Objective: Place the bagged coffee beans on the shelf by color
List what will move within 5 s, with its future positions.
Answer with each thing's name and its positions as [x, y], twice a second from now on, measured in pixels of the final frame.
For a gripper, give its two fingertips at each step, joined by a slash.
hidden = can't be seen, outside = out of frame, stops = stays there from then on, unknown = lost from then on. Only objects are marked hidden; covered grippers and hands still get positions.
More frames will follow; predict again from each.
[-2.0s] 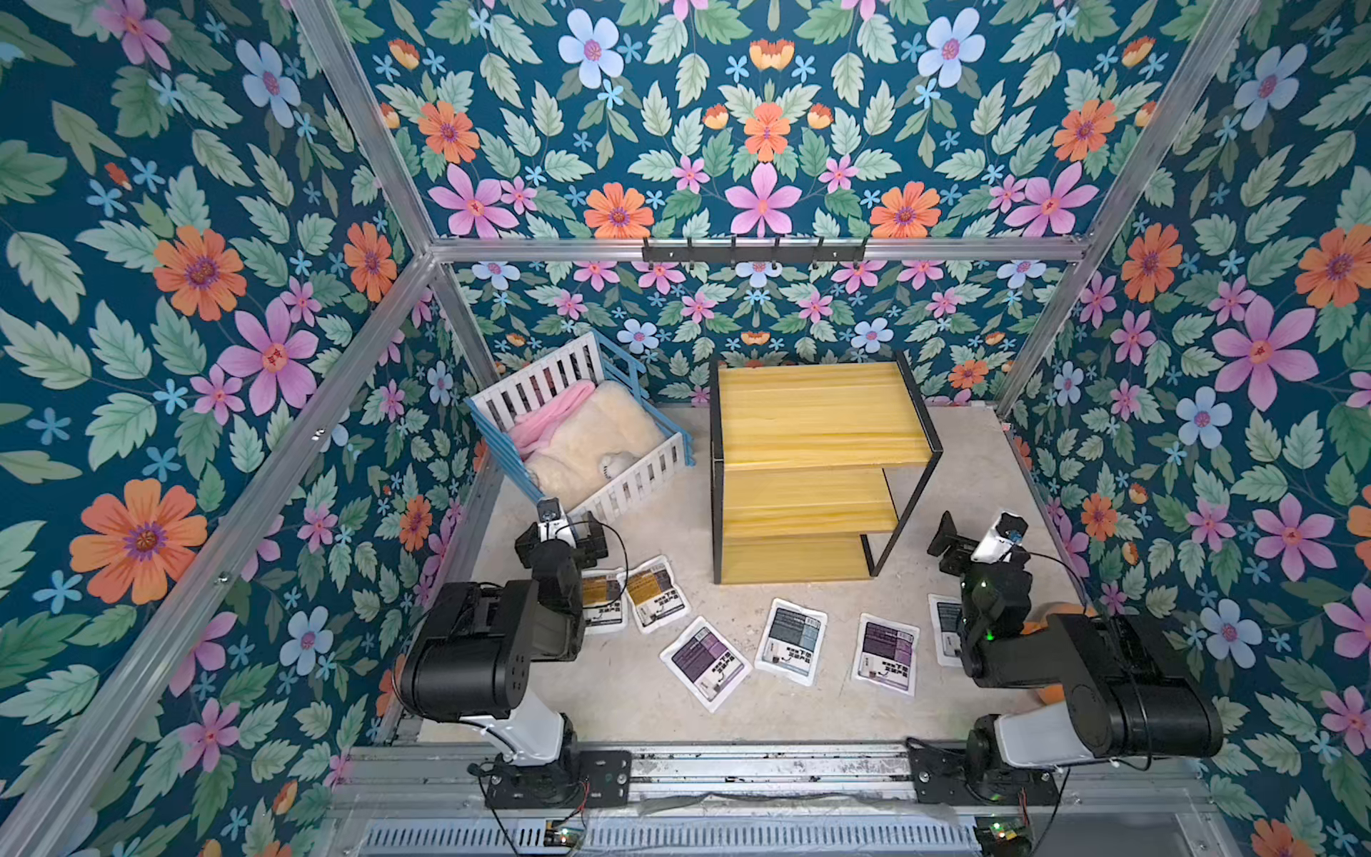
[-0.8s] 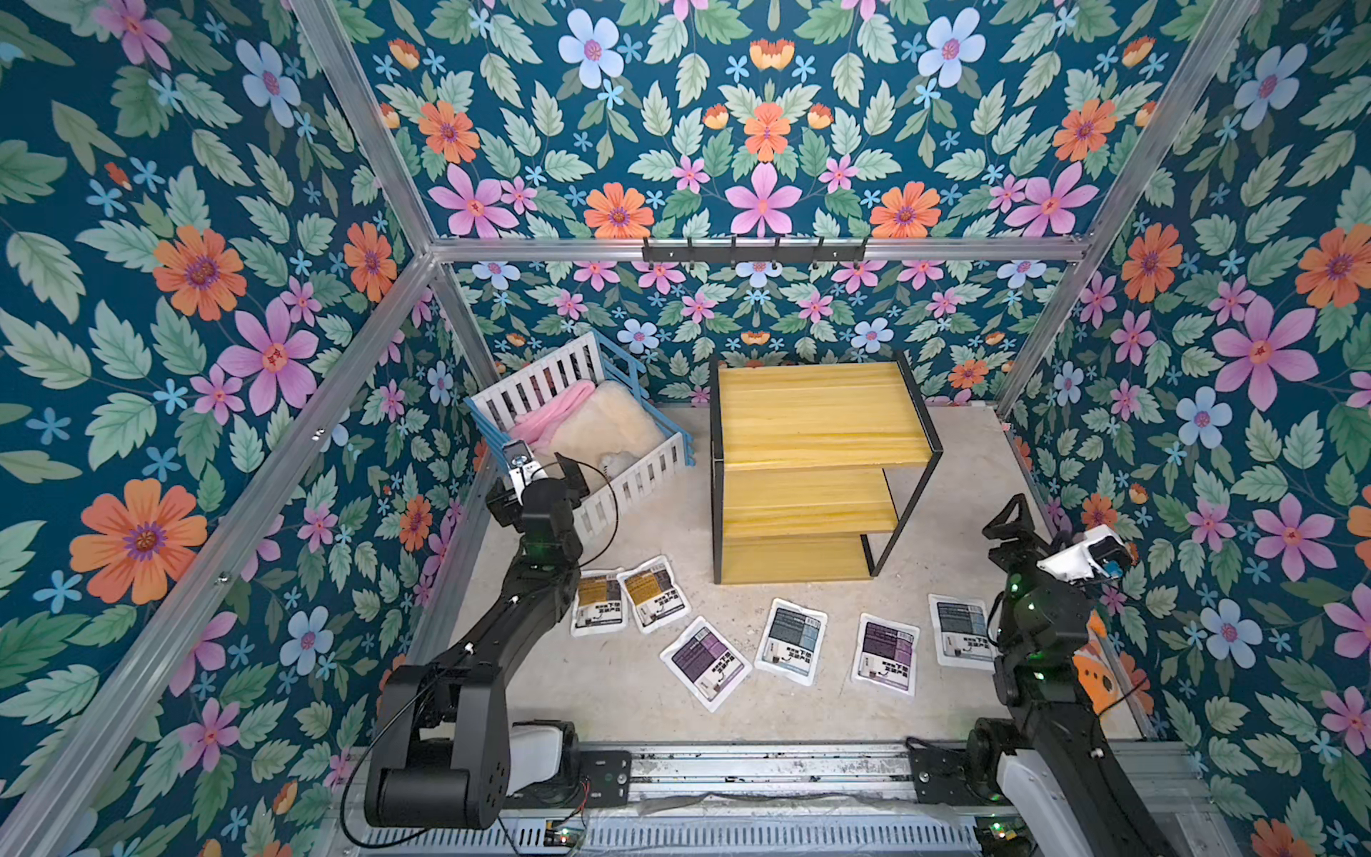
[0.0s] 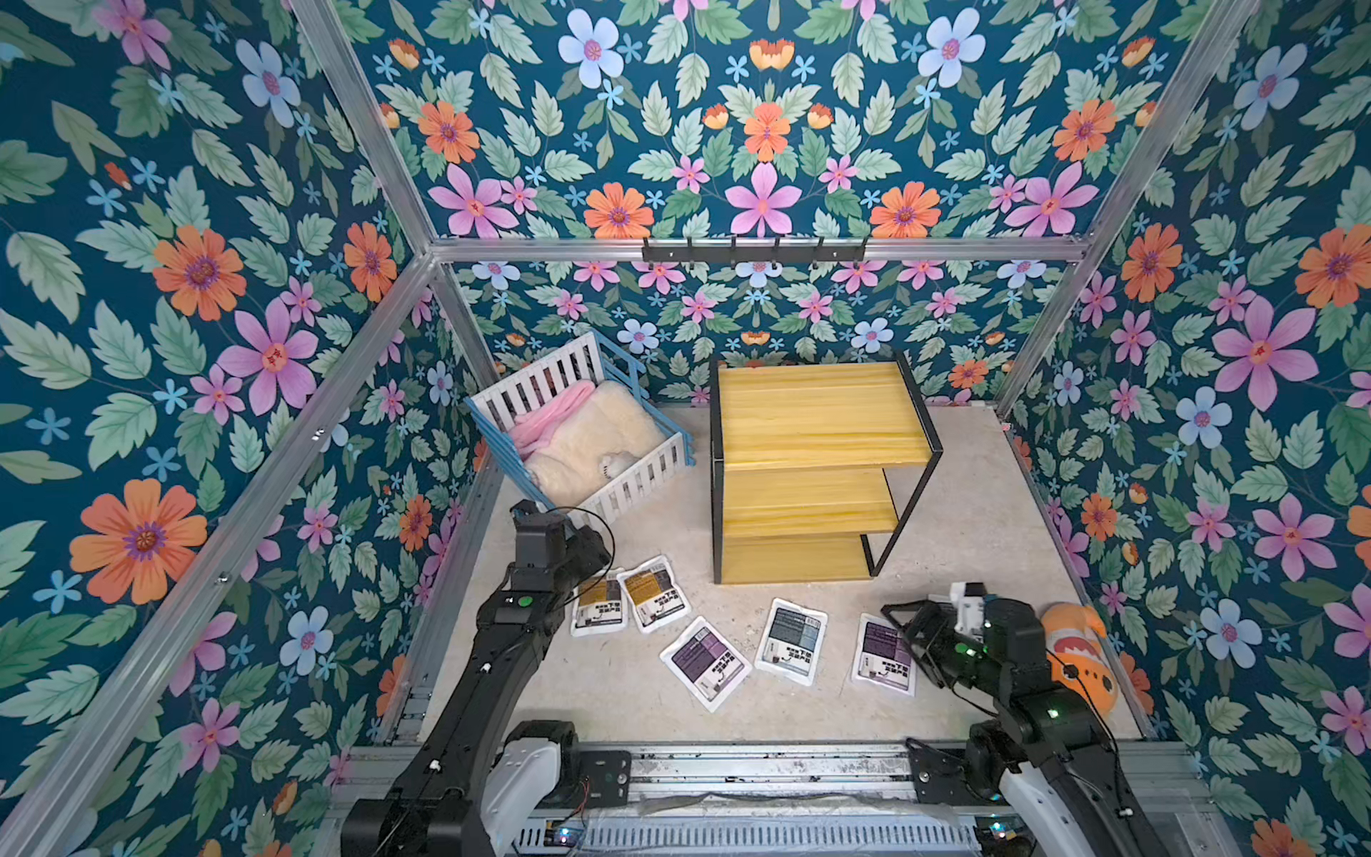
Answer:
blue-label coffee bag: [791, 641] [791, 641] [791, 641] [791, 641] [791, 638] [788, 634] [807, 581] [800, 470] [781, 417] [764, 410] [758, 405]
robot's left gripper: [569, 557]/[601, 536] [676, 626]/[704, 618] [745, 640]/[764, 634] [752, 644]/[766, 639] [755, 646]/[766, 643] [750, 647]/[762, 644] [689, 581]/[724, 572] [612, 543]/[657, 533] [602, 540]/[647, 530] stops
robot's right gripper: [880, 610]/[898, 640] [827, 633]/[842, 649] [827, 646]/[839, 657] [818, 647]/[826, 654] [811, 637]/[815, 643] [809, 636]/[810, 636] [844, 605]/[845, 606] [816, 423]/[817, 423] [807, 408]/[808, 409] [794, 401]/[796, 402] [780, 393]/[794, 400]

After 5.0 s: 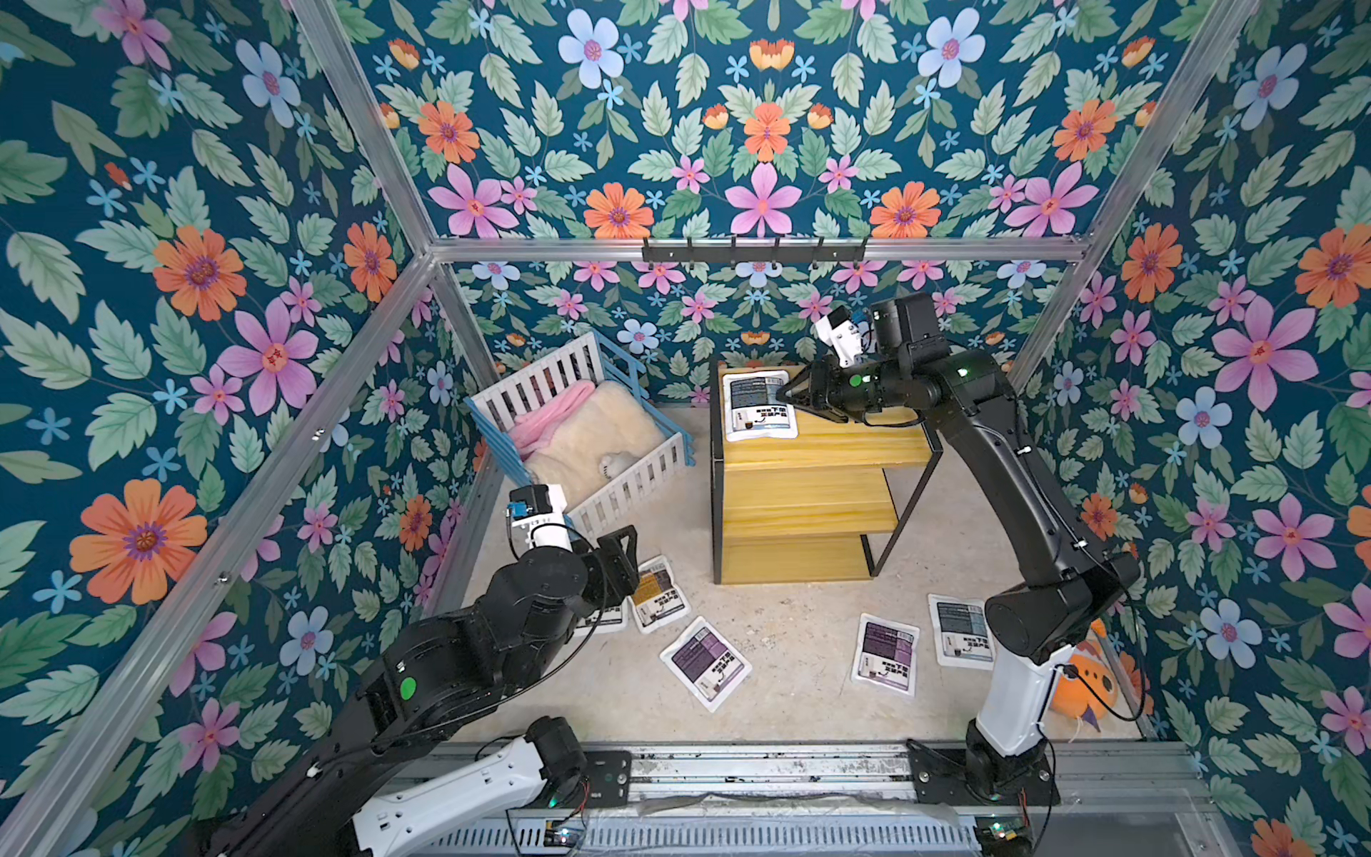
blue-label coffee bag: [962, 632] [962, 632] [962, 632] [955, 626] [947, 619] [928, 608] [927, 608] [923, 603] [919, 597] stops
robot's left gripper: [593, 543]/[638, 533] [601, 543]/[646, 536] [654, 565]/[693, 567] [748, 629]/[781, 637] [821, 628]/[853, 638] [857, 619]/[885, 628] [875, 606]/[903, 621] [884, 595]/[912, 613] [868, 590]/[897, 608] [891, 583]/[917, 605] [908, 580]/[930, 604]
robot's right gripper: [780, 393]/[794, 400] [873, 373]/[906, 388] [987, 531]/[1034, 560] [988, 584]/[1013, 623] [964, 605]/[988, 642] [933, 598]/[954, 632] [952, 601]/[955, 630] [951, 609]/[951, 609] [985, 579]/[985, 581] [951, 593]/[957, 632] [948, 588]/[949, 617]

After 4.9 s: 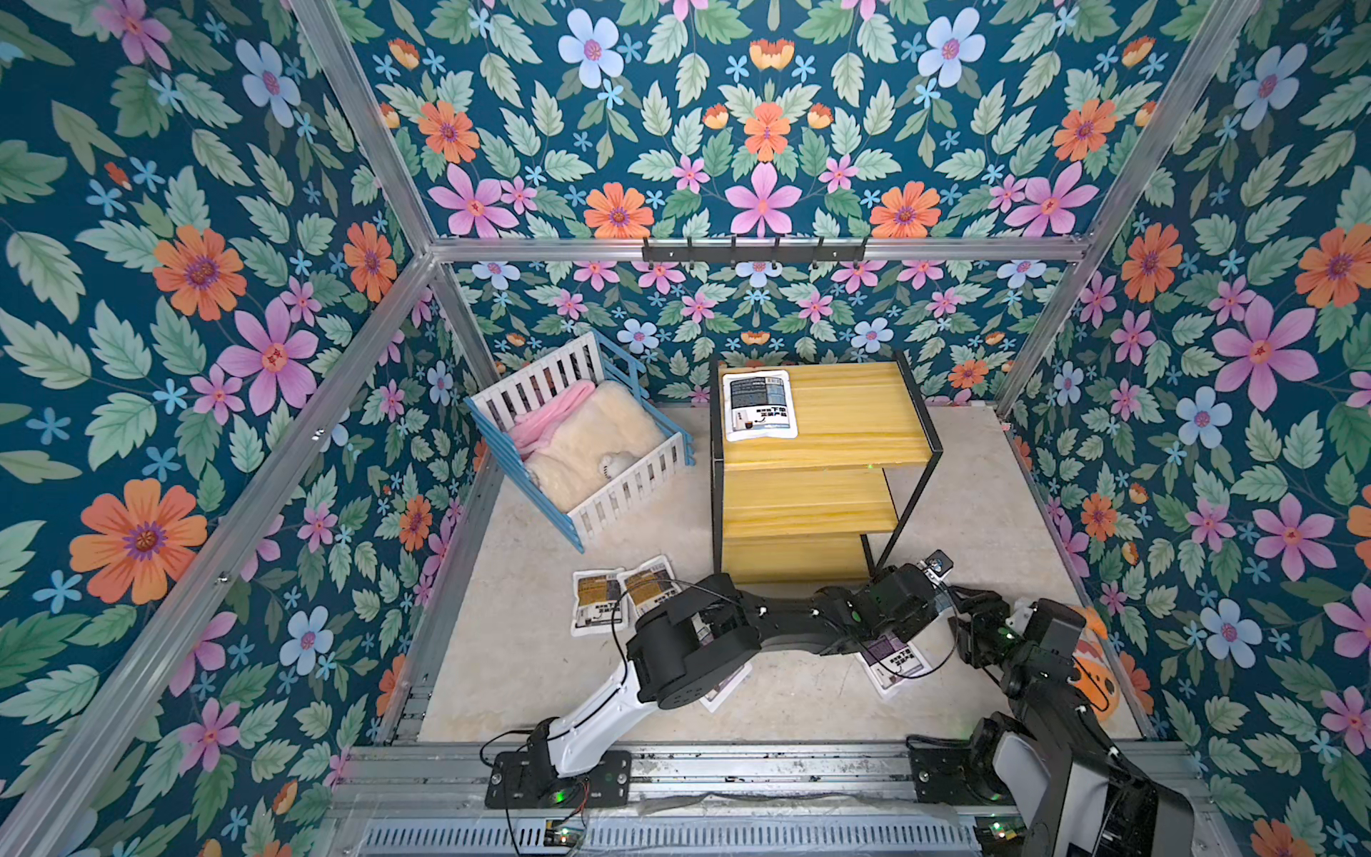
blue-label coffee bag: [925, 591] [925, 591] [935, 581] [949, 569] [1006, 521] [1022, 436] [936, 390] [856, 553] [833, 630] stops
robot's left gripper: [909, 579]/[931, 603] [902, 584]/[923, 606] [903, 585]/[923, 607] [899, 574]/[928, 604] [880, 546]/[917, 576] [841, 525]/[882, 552] [774, 468]/[823, 490] [685, 457]/[738, 469] [712, 546]/[756, 566] [776, 634]/[785, 678] [807, 607]/[810, 643]
robot's right gripper: [948, 589]/[949, 619] [948, 592]/[948, 608] [948, 594]/[948, 599] [967, 578]/[967, 580] [1010, 552]/[1010, 553] [1078, 411]/[1079, 412] [969, 325]/[970, 326] [902, 362]/[903, 363] [932, 447]/[953, 460] [908, 606]/[924, 635] [873, 648]/[882, 671]

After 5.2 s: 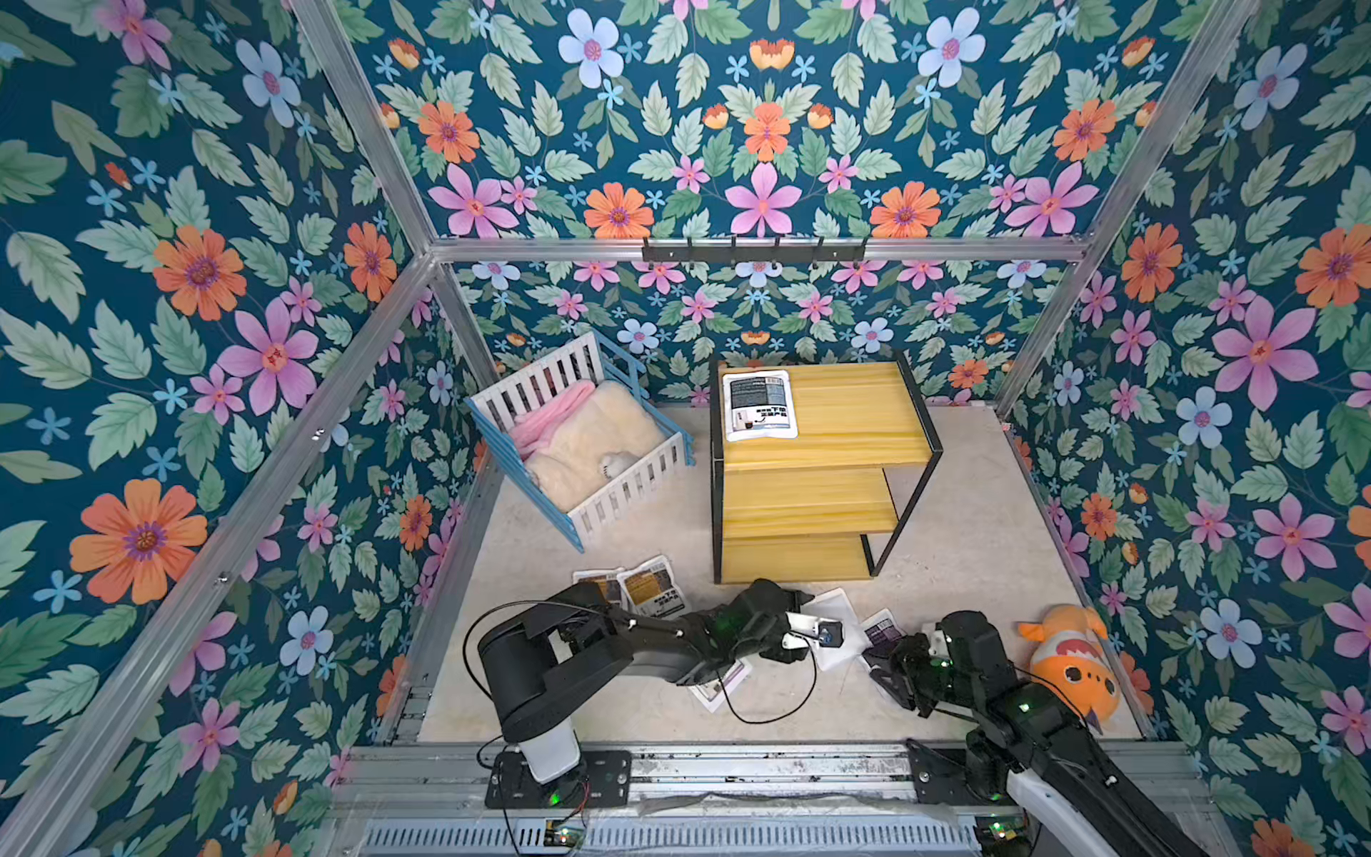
blue-label coffee bag: [833, 630] [833, 627] [832, 623] [833, 620] [841, 619] [848, 593] [846, 593] [843, 588] stops
robot's left gripper: [813, 598]/[815, 632] [817, 606]/[817, 638] [816, 610]/[816, 641] [816, 591]/[819, 634] [787, 601]/[789, 644] [817, 597]/[827, 636] [844, 592]/[850, 615] [846, 596]/[849, 609] [840, 585]/[846, 611] [836, 588]/[839, 605] [837, 592]/[838, 596]
robot's right gripper: [862, 654]/[869, 674] [860, 635]/[866, 660] [858, 634]/[861, 645] [859, 628]/[859, 630] [860, 611]/[860, 613] [879, 589]/[879, 592] [877, 586]/[877, 588] stops

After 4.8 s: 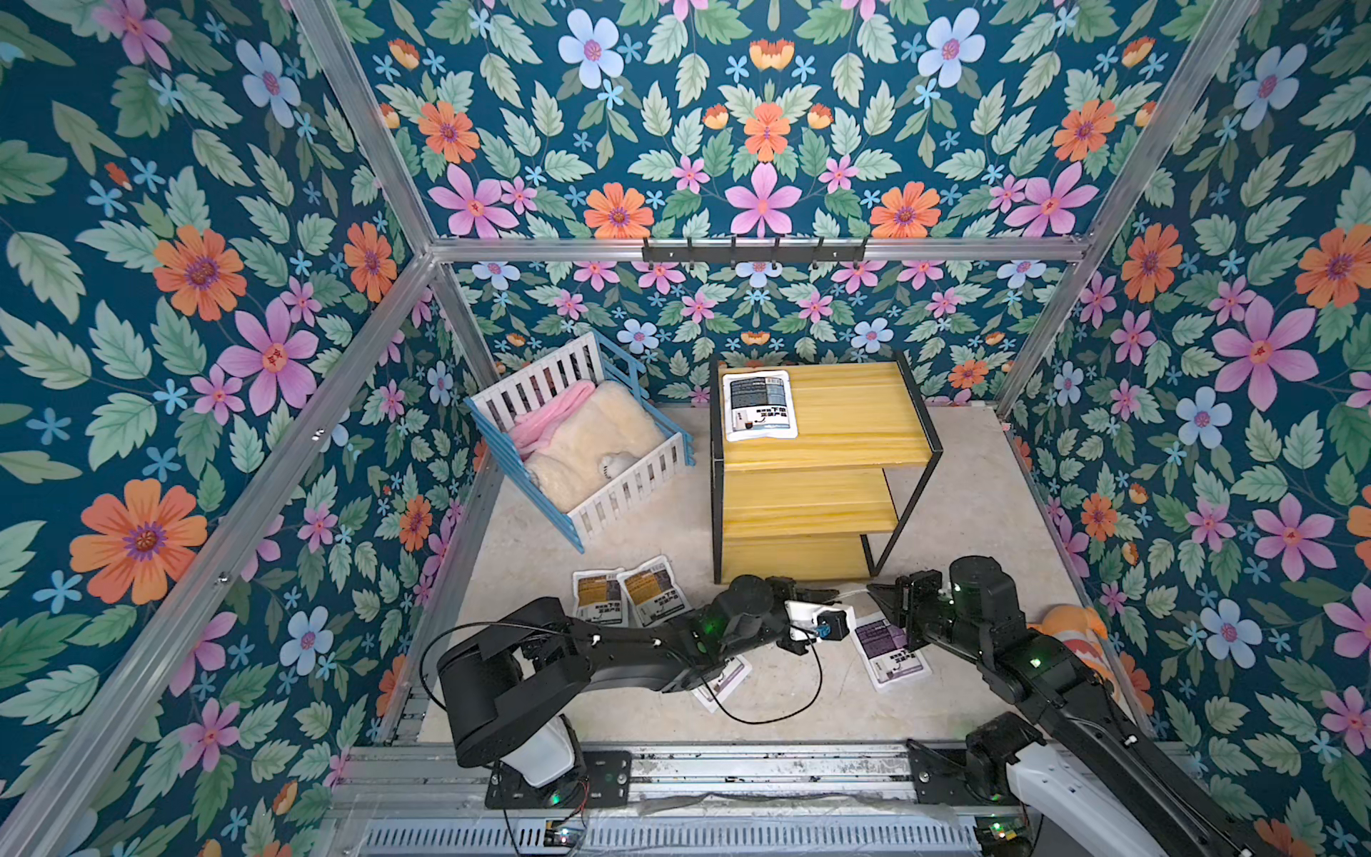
blue-label coffee bag: [840, 589] [823, 583] [787, 599] [777, 616] [770, 630] [805, 569] [851, 485] [865, 434] [856, 414] [837, 422] [835, 424]
robot's left gripper: [837, 590]/[838, 599] [828, 591]/[828, 592] [759, 610]/[759, 610] [746, 627]/[746, 627] [756, 631]/[756, 632] [758, 621]/[759, 630] [681, 505]/[725, 580] [599, 437]/[674, 450] [577, 443]/[652, 448] [593, 459]/[664, 465] [624, 437]/[693, 441]
robot's right gripper: [868, 587]/[867, 589] [863, 573]/[862, 590] [881, 539]/[881, 533] [806, 627]/[807, 593] [805, 630]/[805, 612] [806, 620]/[806, 616] [891, 489]/[892, 487] [896, 400]/[898, 400] [873, 384]/[875, 384] [875, 376]/[907, 365] [847, 410]/[884, 410]

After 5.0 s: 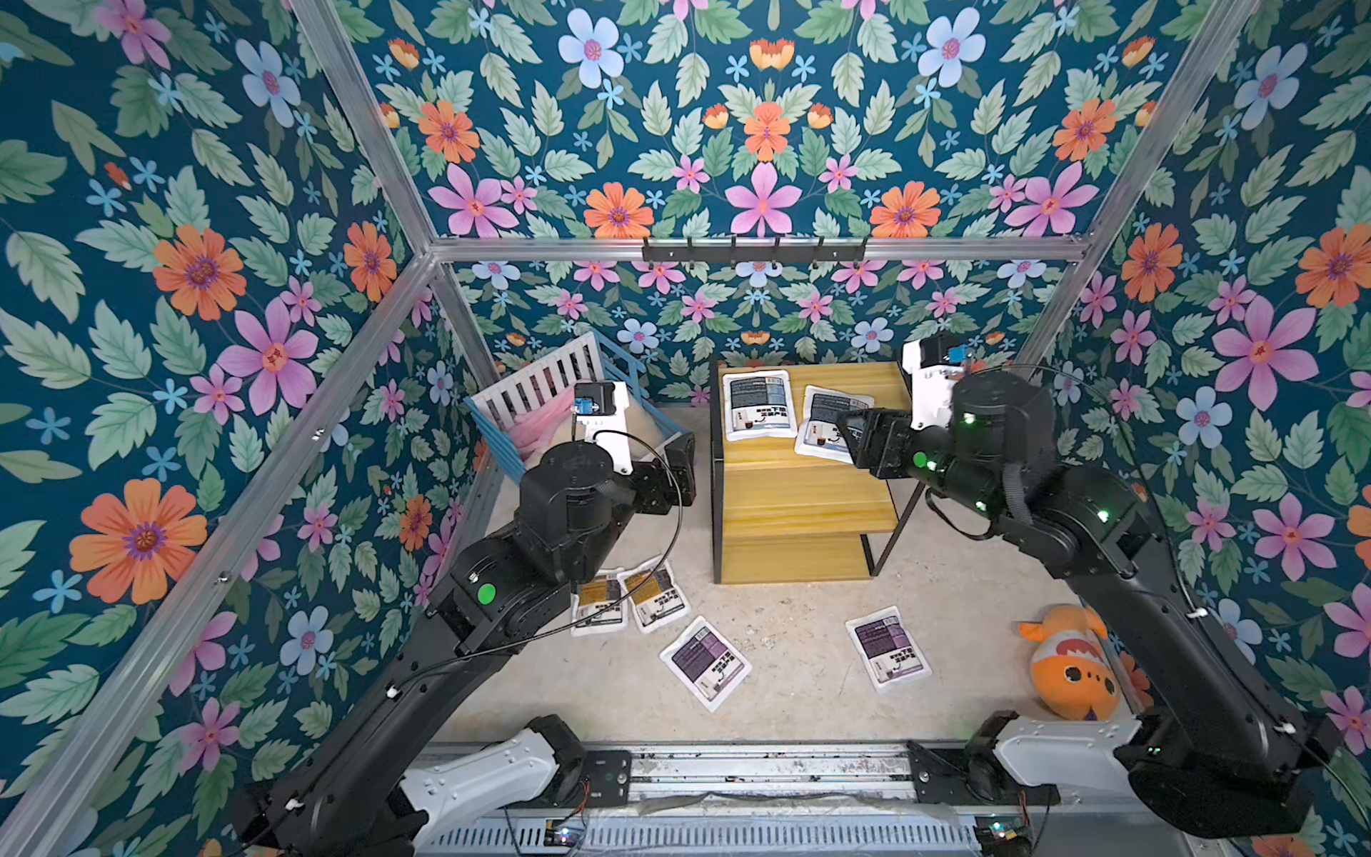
robot's left gripper: [624, 435]/[692, 438] [624, 447]/[689, 440] [623, 452]/[687, 443] [615, 460]/[679, 451] [607, 489]/[669, 479] [613, 583]/[665, 568] [642, 651]/[669, 632] [653, 668]/[674, 651] [659, 671]/[670, 661] [664, 664]/[670, 659] [667, 661]/[670, 658]
robot's right gripper: [842, 415]/[879, 417] [826, 423]/[870, 430] [838, 421]/[875, 423] [841, 414]/[873, 409] [850, 385]/[891, 375] [874, 555]/[889, 550] [801, 675]/[814, 676] [736, 644]/[748, 644] [721, 639]/[732, 638] stops

